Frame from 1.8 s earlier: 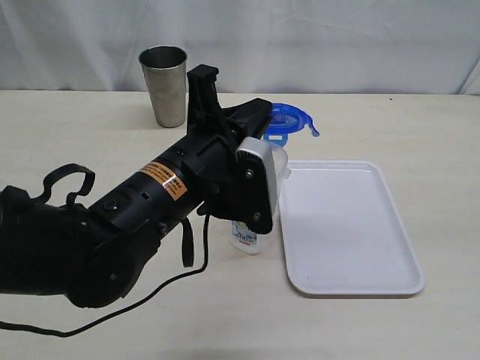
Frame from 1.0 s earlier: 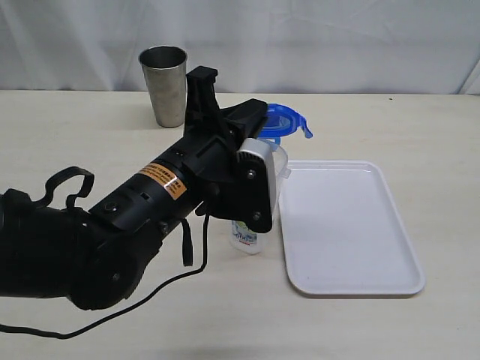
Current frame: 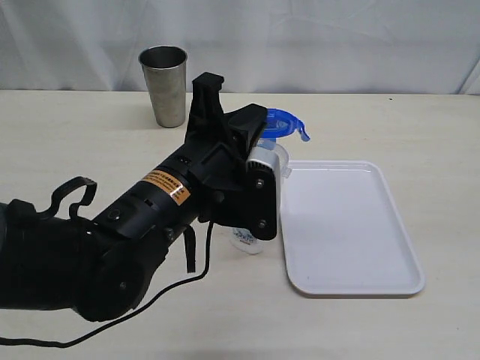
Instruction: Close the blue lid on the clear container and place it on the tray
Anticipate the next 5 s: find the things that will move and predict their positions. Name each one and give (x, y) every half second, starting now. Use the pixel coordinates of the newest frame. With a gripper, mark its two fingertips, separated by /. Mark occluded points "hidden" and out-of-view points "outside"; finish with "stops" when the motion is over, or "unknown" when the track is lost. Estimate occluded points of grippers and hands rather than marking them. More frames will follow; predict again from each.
blue lid: (266, 125) (267, 125) (272, 124) (271, 128) (267, 132) (267, 138) (265, 140) (263, 138) (257, 125) (251, 111) (259, 98)
robot's left gripper: (262, 110)/(262, 113) (263, 111)/(263, 114) (267, 108)/(267, 111) (266, 117)/(266, 120) (267, 132)/(268, 134) (267, 136)/(267, 139) (265, 147)/(265, 149) (263, 147)/(263, 149) (253, 117)/(253, 119) (236, 103)/(236, 106) (243, 76)/(243, 79)

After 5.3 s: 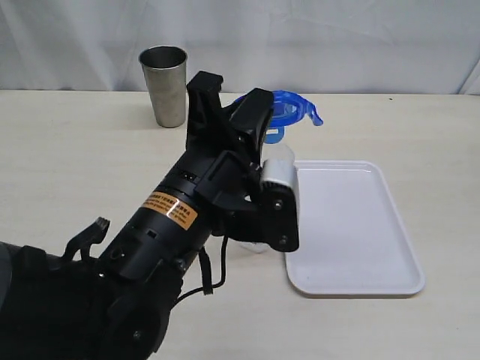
blue lid: (276, 111) (258, 102) (261, 105) (253, 91) (252, 98) (252, 105) (252, 98) (246, 109) (250, 109) (253, 103) (254, 108)
robot's left gripper: (267, 96)/(267, 99) (241, 81)/(242, 83) (250, 92)/(251, 94) (238, 72)/(239, 75) (236, 76)/(237, 79) (239, 87)/(240, 89) (233, 71)/(234, 74) (220, 82)/(221, 84) (233, 89)/(234, 91) stops

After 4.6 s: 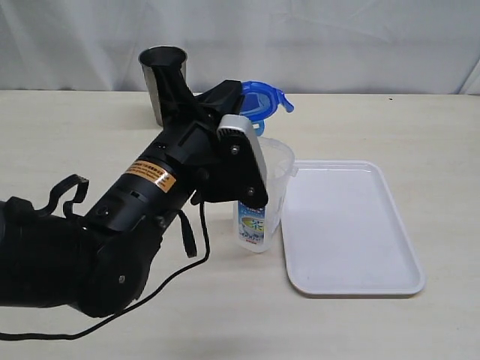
blue lid: (250, 103) (255, 109) (261, 114) (239, 92) (241, 102) (246, 108) (252, 114) (255, 120) (259, 124) (261, 136) (262, 143)
robot's left gripper: (236, 87)/(237, 89) (240, 91)/(240, 94) (249, 100)/(250, 102) (227, 75)/(228, 78) (228, 88)/(229, 91) (241, 97)/(242, 99) (238, 103)/(239, 106) (246, 110)/(247, 112) (253, 120)/(254, 123) (259, 139)/(259, 142) (265, 156)/(265, 159)

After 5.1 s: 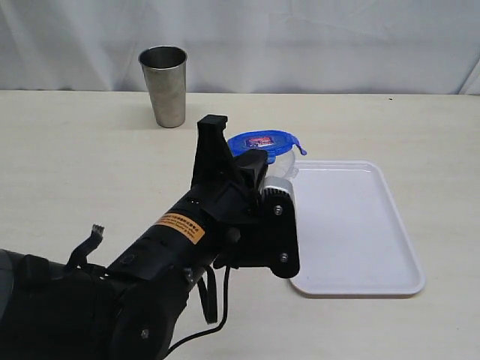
blue lid: (263, 144) (264, 150) (264, 151) (267, 154) (267, 155) (266, 155) (265, 154) (265, 154) (268, 157) stops
robot's left gripper: (262, 157)/(262, 159) (265, 178)/(265, 181) (264, 174)/(264, 177) (270, 180)/(270, 182) (267, 180)/(267, 182) (267, 180)/(266, 182) (265, 180)/(265, 182) (267, 181)/(267, 184) (268, 182)/(268, 185) (268, 182)/(268, 185) (267, 173)/(266, 193)

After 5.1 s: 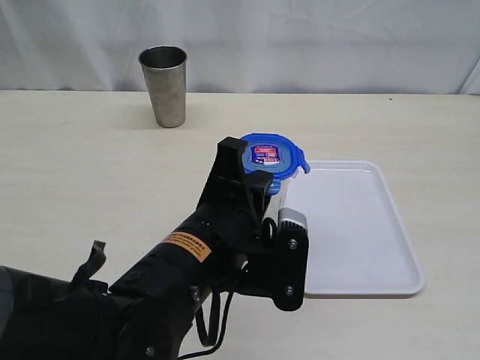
robot's left gripper: (267, 173)/(266, 193) (256, 157)/(255, 212) (236, 155)/(245, 211) (195, 110)/(215, 167) (165, 103)/(190, 161) (146, 74)/(165, 121) (116, 83)/(142, 109) (173, 139)/(173, 139) (187, 159)/(187, 159) (200, 186)/(200, 186) (222, 186)/(222, 186)
robot's right gripper: outside outside outside outside outside outside outside outside outside (380, 109)/(382, 108) (309, 154)/(311, 152)

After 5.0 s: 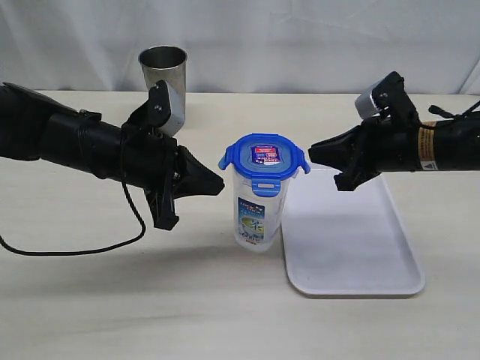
robot's left gripper: (222, 186)/(222, 186) (223, 186)/(223, 186) (224, 184)/(224, 184) (224, 183)/(224, 183) (224, 182)/(224, 182) (223, 179)/(223, 179) stops
robot's right gripper: (309, 154)/(311, 152) (309, 149)/(310, 148) (308, 150)/(309, 148) (303, 148)/(304, 146) (302, 159)/(303, 157) (301, 165)/(302, 163) (300, 166)/(301, 164) (306, 151)/(307, 149) (294, 136)/(295, 134) (272, 156)/(274, 154) (302, 136)/(304, 134)

